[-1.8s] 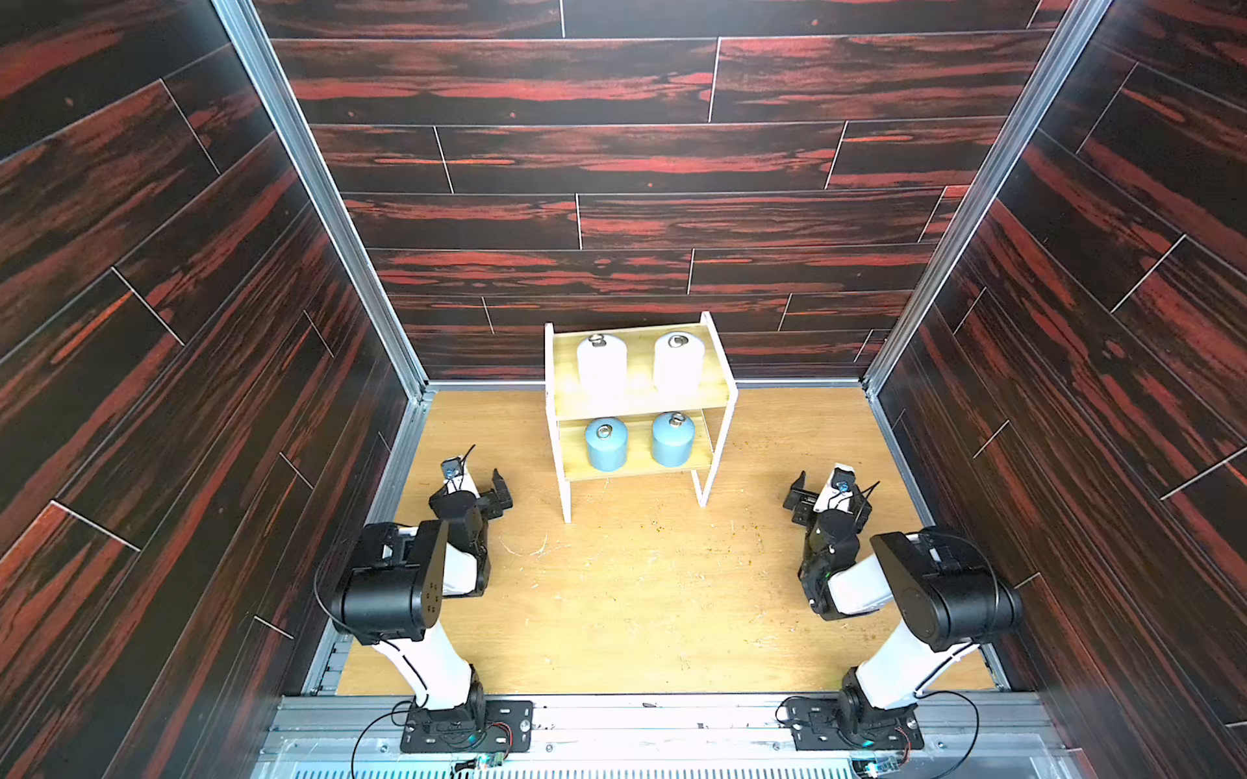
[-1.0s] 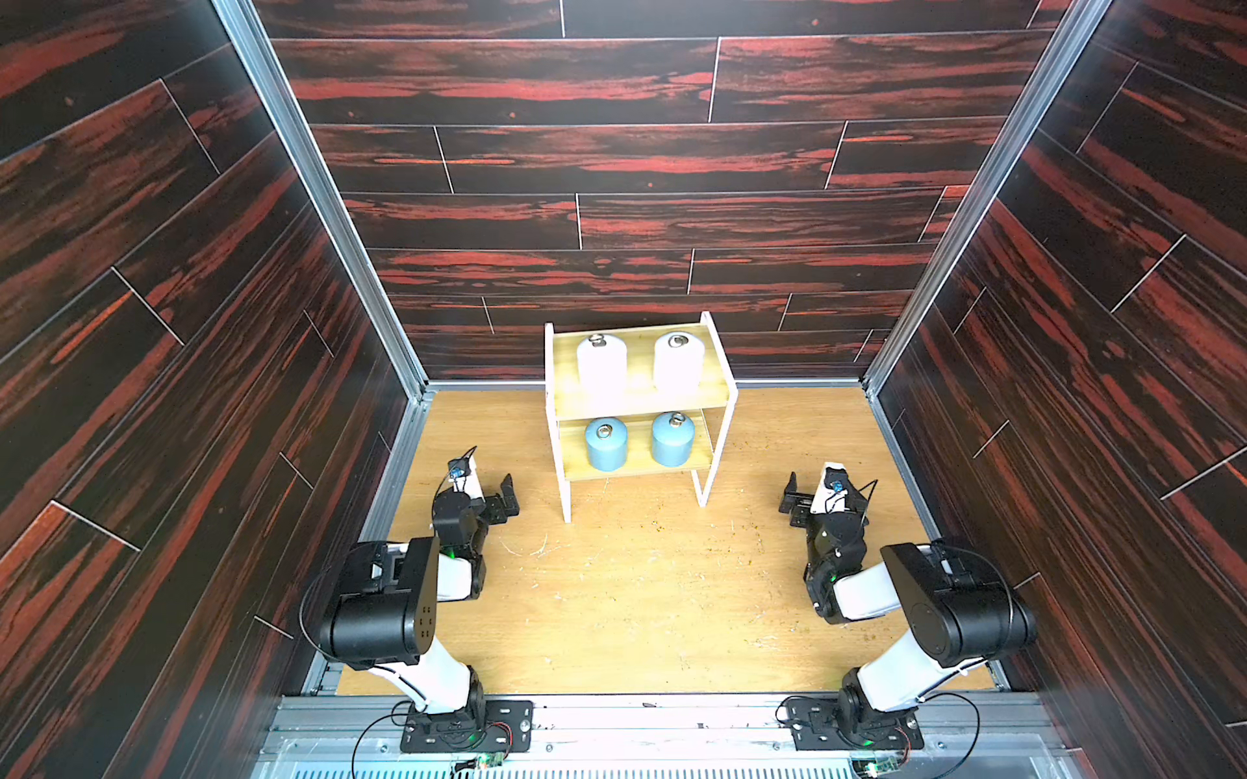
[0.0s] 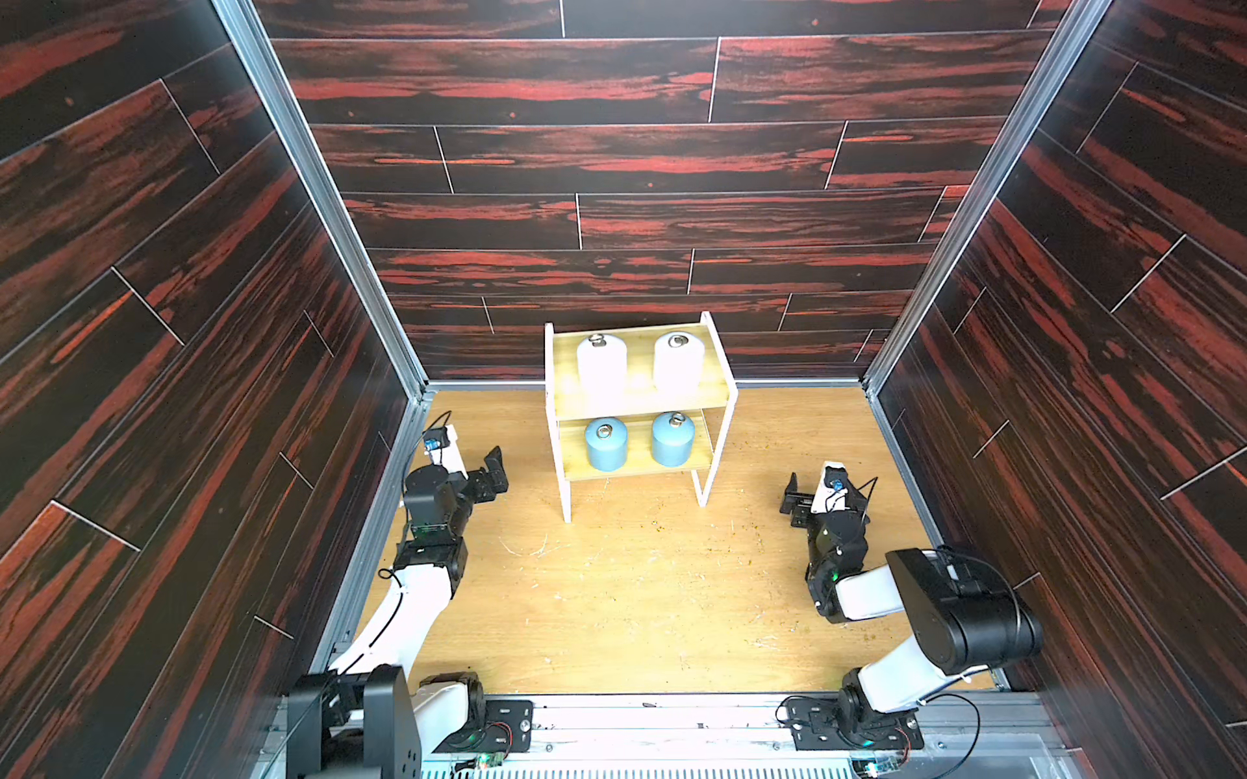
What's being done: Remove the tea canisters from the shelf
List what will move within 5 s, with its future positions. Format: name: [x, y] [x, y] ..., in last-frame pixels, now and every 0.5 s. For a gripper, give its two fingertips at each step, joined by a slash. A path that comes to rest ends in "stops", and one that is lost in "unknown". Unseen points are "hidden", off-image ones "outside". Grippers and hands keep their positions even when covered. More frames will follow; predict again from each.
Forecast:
robot's left gripper: [453, 458]/[498, 450] [449, 451]/[495, 442] [457, 432]/[502, 425] [465, 435]/[509, 427] [469, 435]/[512, 427] stops
robot's right gripper: [793, 475]/[843, 480] [791, 428]/[842, 429] [780, 407]/[830, 398] [737, 402]/[780, 374] [676, 404]/[716, 376] [666, 387]/[710, 365] [662, 378]/[710, 361] [662, 376]/[710, 360] [660, 372]/[708, 357] [657, 366]/[706, 351] [652, 362]/[701, 346]

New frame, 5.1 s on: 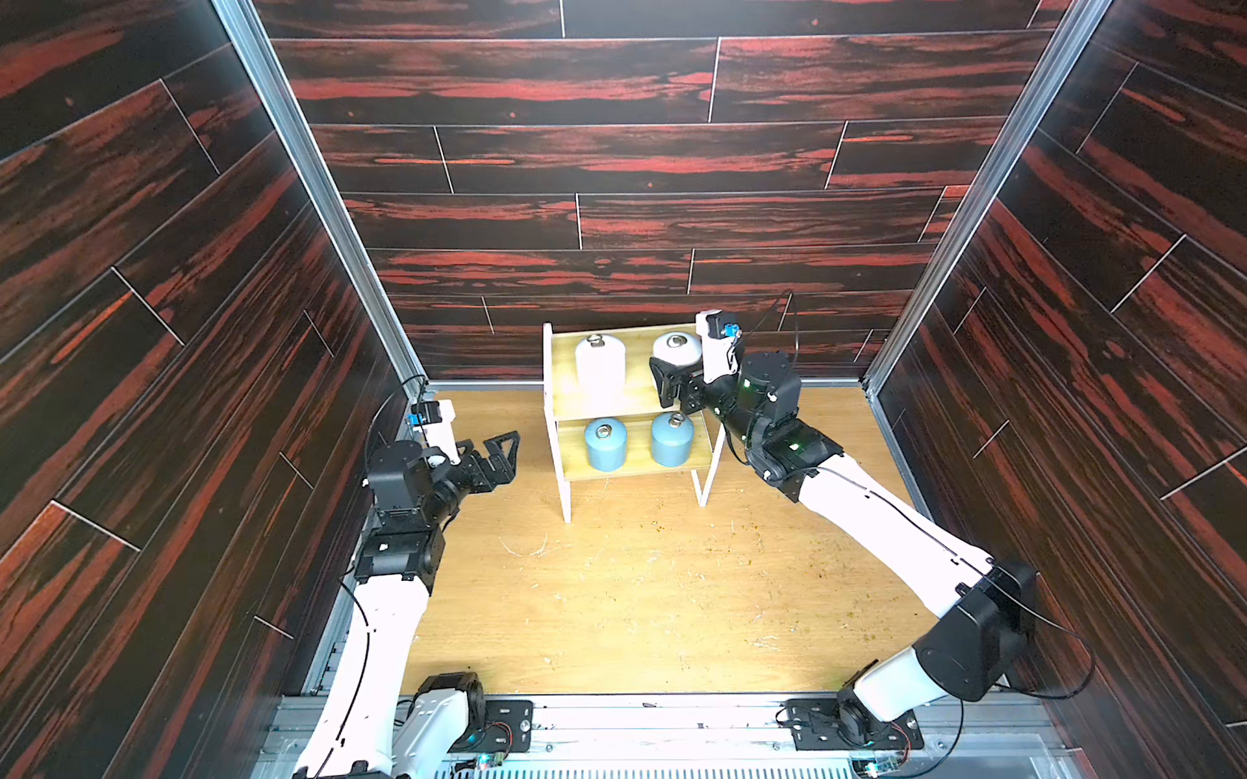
white tea canister: [676, 362] [674, 360] [676, 360] [677, 359] [678, 359] [681, 364] [687, 372] [702, 397] [706, 444] [716, 490] [726, 537]
robot's left gripper: [472, 442]/[516, 435] [473, 442]/[516, 435] [473, 442]/[517, 435] [473, 442]/[516, 434] [474, 442]/[517, 434] [475, 441]/[517, 433] [475, 440]/[518, 433] [479, 439]/[521, 433] [484, 439]/[524, 433] [490, 440]/[530, 435] [498, 443]/[538, 439]
robot's right gripper: [651, 361]/[700, 345] [650, 361]/[699, 344] [651, 359]/[698, 342] [654, 357]/[695, 343] [653, 358]/[693, 343] [654, 362]/[694, 347] [659, 369]/[698, 353] [677, 394]/[716, 377] [679, 453]/[715, 432] [685, 512]/[717, 490] [694, 559]/[723, 535]

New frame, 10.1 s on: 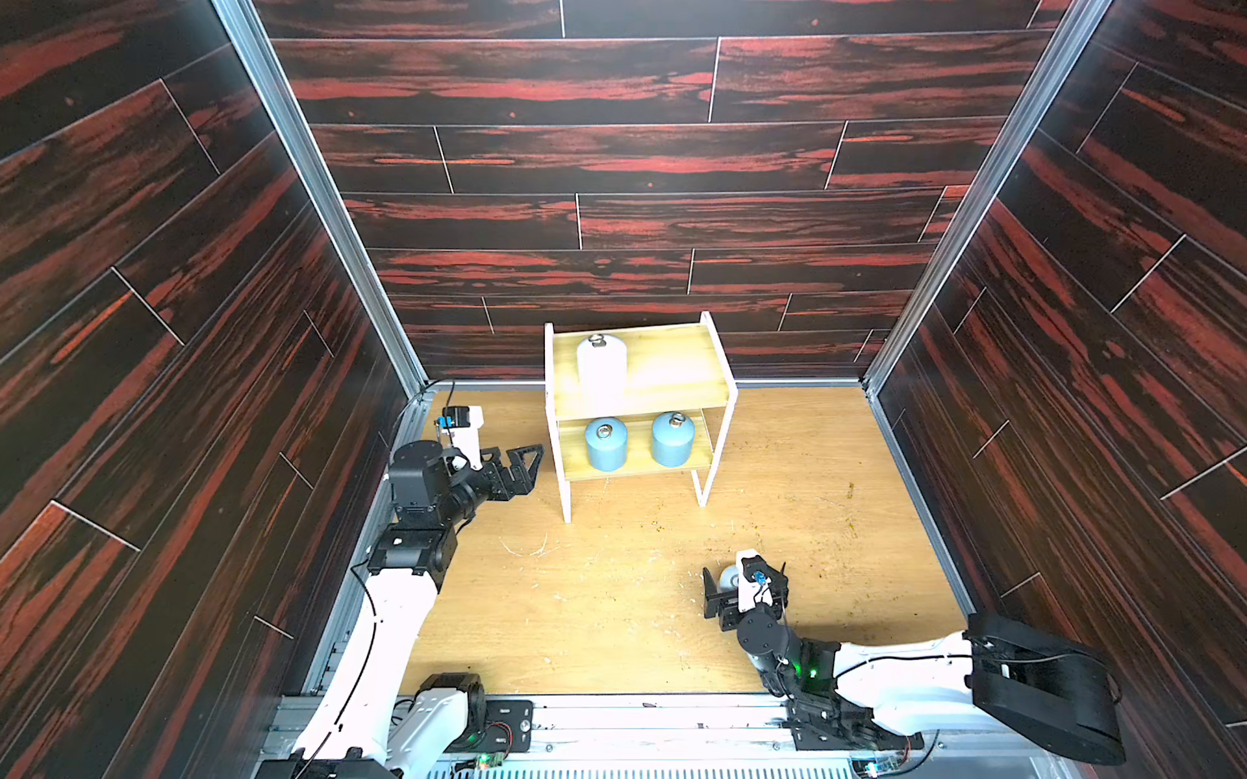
white tea canister: [602, 362] [602, 362] [602, 362] [602, 362] [602, 362] [602, 362] [603, 362] [603, 362] [605, 362] [625, 382] [658, 441]
robot's left gripper: [501, 451]/[542, 449] [498, 450]/[540, 447] [493, 406]/[541, 405] [544, 382]/[593, 390] [569, 366]/[621, 378] [575, 363]/[630, 372] [576, 356]/[631, 362] [583, 354]/[631, 358] [588, 352]/[633, 356] [611, 362]/[655, 372] [647, 425]/[688, 446]
robot's right gripper: [704, 572]/[754, 561] [688, 546]/[740, 532] [697, 502]/[748, 488] [708, 483]/[757, 469] [710, 483]/[759, 470] [711, 484]/[758, 471] [712, 483]/[759, 470] [713, 484]/[760, 471] [714, 485]/[761, 472] [721, 471]/[769, 460] [741, 441]/[792, 434]

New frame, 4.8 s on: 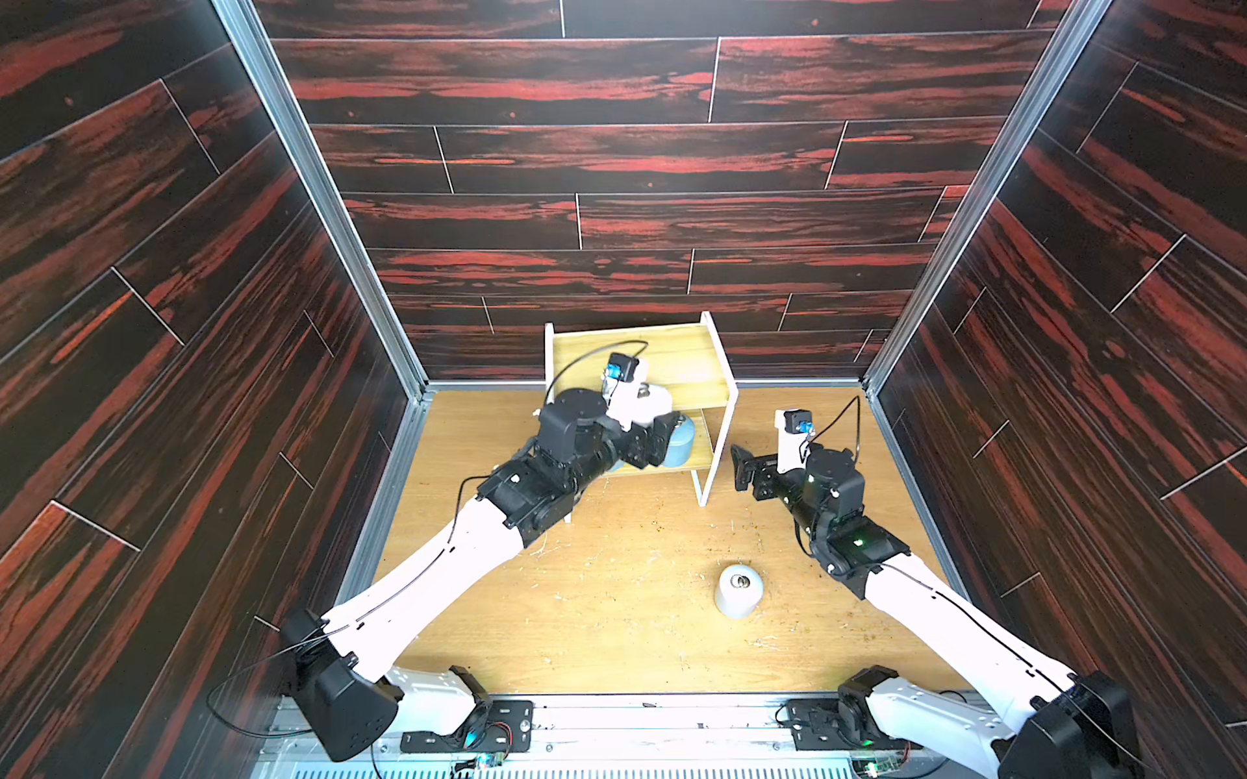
white tea canister: [649, 413] [671, 484] [675, 535] [680, 567] [686, 580] stops
robot's left gripper: [633, 397]/[676, 415] [656, 463]/[695, 490] [662, 524]/[697, 552] [667, 547]/[702, 570] [677, 563]/[710, 588] [679, 563]/[712, 588] stops
robot's right gripper: [733, 447]/[783, 439] [745, 441]/[796, 435] [747, 444]/[797, 440] [748, 451]/[798, 447] stops

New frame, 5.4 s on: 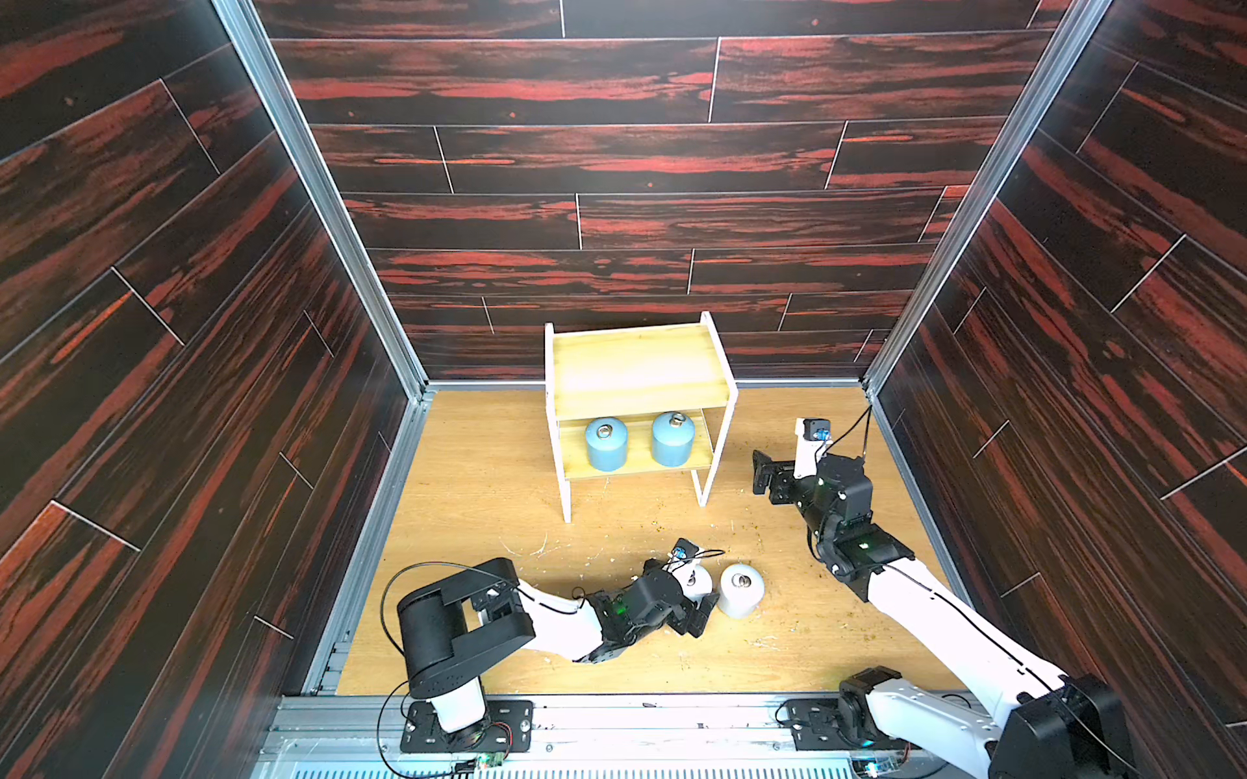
robot's left gripper: [679, 570]/[718, 598] [680, 565]/[721, 597] [687, 534]/[730, 570] [627, 500]/[679, 531] [539, 480]/[598, 495] [510, 482]/[571, 493] stops
robot's right gripper: [755, 453]/[806, 450] [753, 454]/[804, 450] [747, 468]/[794, 457] [692, 523]/[733, 498] [662, 513]/[707, 494] [650, 485]/[699, 472] [653, 475]/[702, 464] [655, 468]/[704, 458] [652, 463]/[699, 452] [649, 457]/[696, 445] [648, 453]/[695, 441]

